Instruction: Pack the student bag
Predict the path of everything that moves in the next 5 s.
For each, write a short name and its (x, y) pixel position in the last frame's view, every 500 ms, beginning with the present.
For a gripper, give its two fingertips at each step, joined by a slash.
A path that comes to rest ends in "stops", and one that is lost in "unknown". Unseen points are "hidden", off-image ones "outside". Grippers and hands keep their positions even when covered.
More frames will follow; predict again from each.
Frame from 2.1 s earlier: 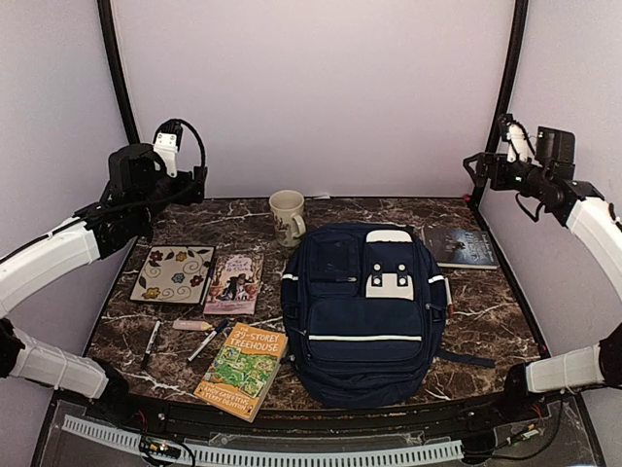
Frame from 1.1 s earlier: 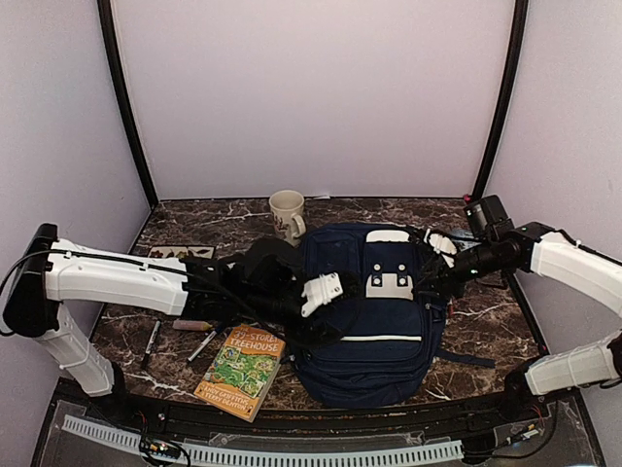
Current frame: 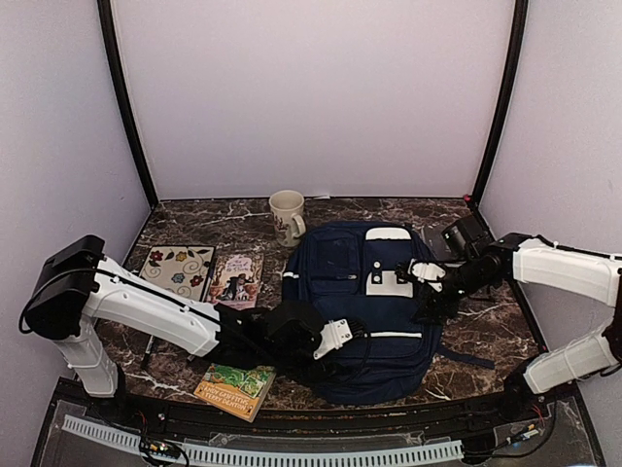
orange paperback book: (242, 371) (242, 371) (242, 371) (242, 371) (242, 371) (242, 371) (243, 372) (247, 375) (255, 374) (266, 372) (268, 369)
left gripper: (335, 375)/(331, 369) (306, 344)/(313, 329) (246, 353)/(255, 336) (223, 352)/(231, 341) (218, 361)/(227, 352) (216, 371)/(226, 364) (217, 377)/(231, 370) (218, 382)/(238, 373) (221, 386)/(241, 371) (236, 392)/(250, 376) (229, 378)/(244, 359)
right gripper: (413, 319)/(429, 324) (413, 308)/(432, 315) (409, 321)/(438, 325) (332, 330)/(359, 335) (277, 343)/(299, 349) (268, 354)/(289, 358) (266, 357)/(288, 361) (258, 356)/(283, 359) stops

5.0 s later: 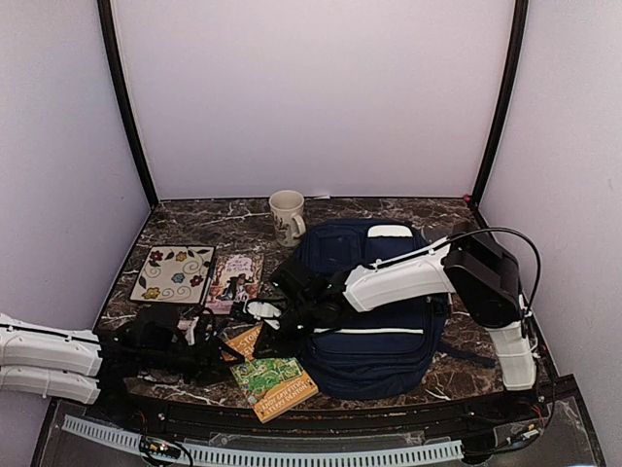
orange paperback book: (268, 369) (268, 369) (268, 369) (268, 369) (268, 369) (269, 369) (269, 369) (255, 359) (260, 353) (260, 357) (256, 352)
left gripper: (230, 378)/(245, 359) (218, 370)/(231, 356) (220, 370)/(233, 356) (225, 372)/(240, 358) (231, 375)/(246, 360) (233, 376)/(249, 360) (233, 375)/(251, 359) (232, 350)/(244, 335) (239, 339)/(248, 327) (231, 342)/(237, 333) (228, 336)/(233, 329)
right gripper: (254, 355)/(278, 357) (286, 360)/(305, 361) (288, 354)/(305, 355) (280, 345)/(297, 347) (273, 337)/(289, 339) (272, 333)/(285, 335) (272, 331)/(284, 333) (272, 331)/(283, 332) (270, 332)/(282, 333) (269, 333)/(282, 334) (271, 326)/(284, 327)

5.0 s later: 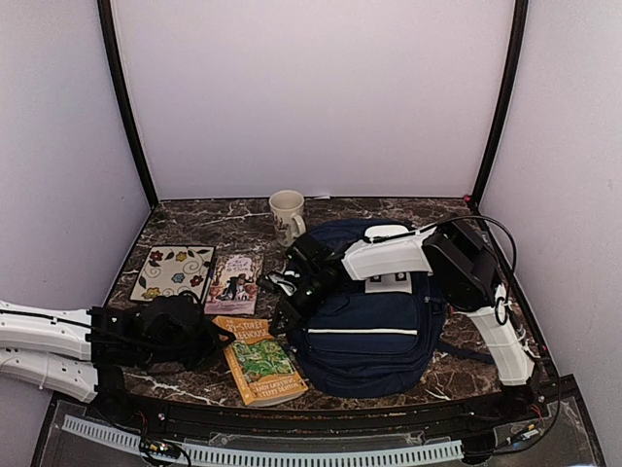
orange paperback book: (259, 359) (232, 285) (262, 253) (304, 268) (311, 272) (326, 275) (332, 249) (339, 226) (344, 227) (405, 204) (432, 224)
left gripper: (230, 344)/(235, 337) (203, 263)/(208, 255) (252, 232)/(257, 225) (293, 250)/(299, 244) (302, 257)/(308, 251) (323, 278)/(329, 274) (327, 248)/(332, 243) (332, 220)/(337, 216) (337, 221)/(342, 218) (343, 262)/(345, 252) (372, 346)/(377, 339)
right gripper: (269, 333)/(282, 334) (287, 265)/(303, 270) (338, 192)/(338, 214) (332, 252)/(340, 257) (336, 264)/(344, 266) (348, 266)/(355, 268) (372, 240)/(379, 243) (369, 236)/(375, 240) (366, 239)/(371, 242) (419, 216)/(423, 219) (443, 238)/(448, 241)

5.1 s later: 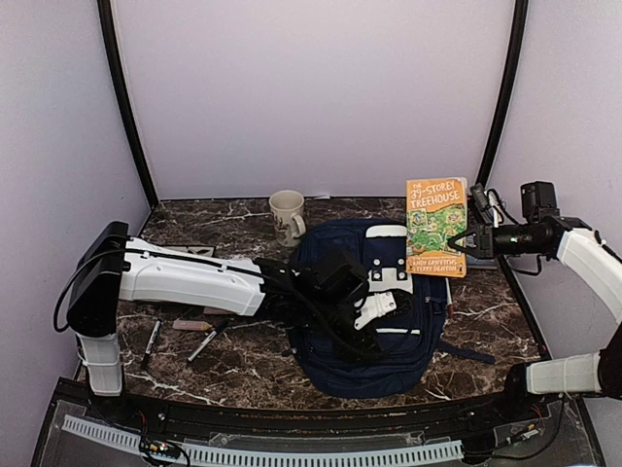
orange paperback book: (436, 228) (436, 228) (436, 228) (442, 214) (470, 157) (460, 209) (458, 245) (454, 286) (449, 313) (442, 294) (434, 273)
navy blue backpack: (365, 307) (365, 307) (365, 307) (367, 305) (376, 291) (377, 275) (376, 270) (375, 266) (376, 265) (377, 262) (377, 260)
left gripper: (377, 360)/(382, 354) (377, 370)/(384, 365) (376, 377)/(385, 371) (375, 369)/(380, 367) (396, 326)/(400, 323) (397, 280)/(401, 276) (402, 267)/(405, 263) (403, 264)/(407, 260) (407, 262)/(411, 258) (407, 259)/(411, 255) (407, 257)/(411, 253)
right gripper: (447, 242)/(452, 244) (447, 242)/(452, 244) (447, 242)/(452, 244) (453, 229)/(458, 231) (483, 173)/(488, 174) (476, 224)/(481, 226) (475, 257)/(480, 259) (471, 294)/(476, 296) (467, 314)/(472, 316) (458, 292)/(463, 294) (449, 268)/(453, 270)

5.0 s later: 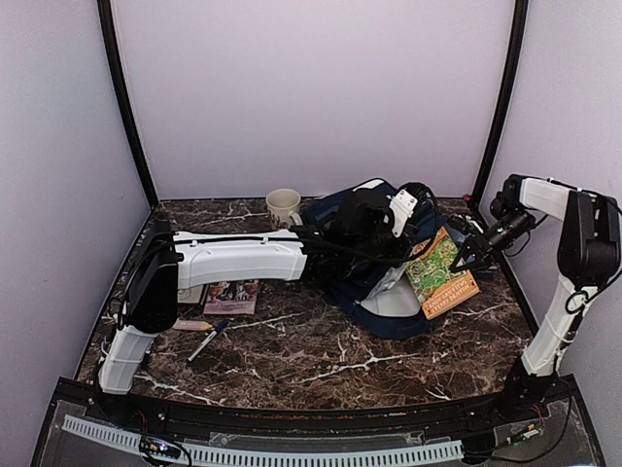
orange paperback book: (435, 273) (419, 272) (397, 276) (383, 272) hidden hidden (378, 259) (374, 263) (374, 262) (375, 262) (381, 256)
left gripper: (407, 257)/(411, 253) (406, 254)/(409, 250) (405, 252)/(409, 248) (406, 251)/(410, 247) (409, 255)/(413, 251) (412, 261)/(416, 257) (406, 255)/(410, 251) (393, 244)/(397, 240) (390, 240)/(394, 236) (387, 238)/(391, 234) (386, 235)/(390, 231)
right gripper: (450, 269)/(455, 270) (432, 270)/(436, 272) (412, 277)/(416, 279) (400, 276)/(405, 279) (400, 267)/(405, 270) (405, 261)/(410, 266) (408, 281)/(418, 284) (407, 295)/(416, 299) (399, 300)/(409, 304) (387, 290)/(395, 296) (381, 289)/(390, 296)

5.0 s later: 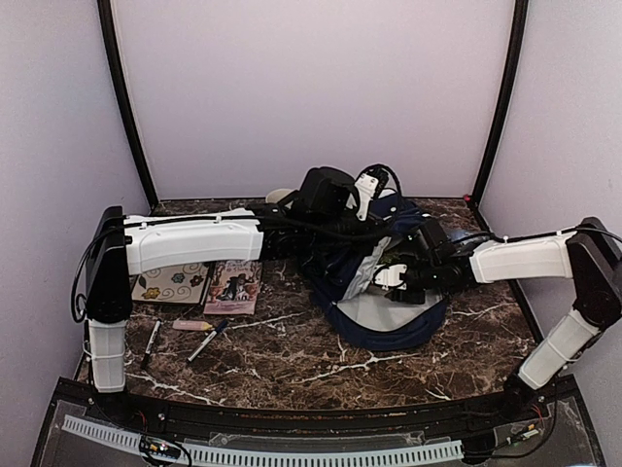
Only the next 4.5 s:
left gripper: (386, 235)/(390, 232) (387, 233)/(391, 229) (386, 241)/(389, 237) (380, 274)/(385, 269) (375, 307)/(380, 301) (308, 306)/(319, 297) (230, 263)/(241, 253) (211, 265)/(249, 260) (211, 259)/(253, 256) (208, 265)/(249, 261)
right gripper: (380, 290)/(389, 297) (393, 280)/(402, 289) (397, 282)/(406, 292) (394, 293)/(406, 308) (391, 304)/(406, 323) (390, 277)/(397, 296) (394, 284)/(393, 298) stops

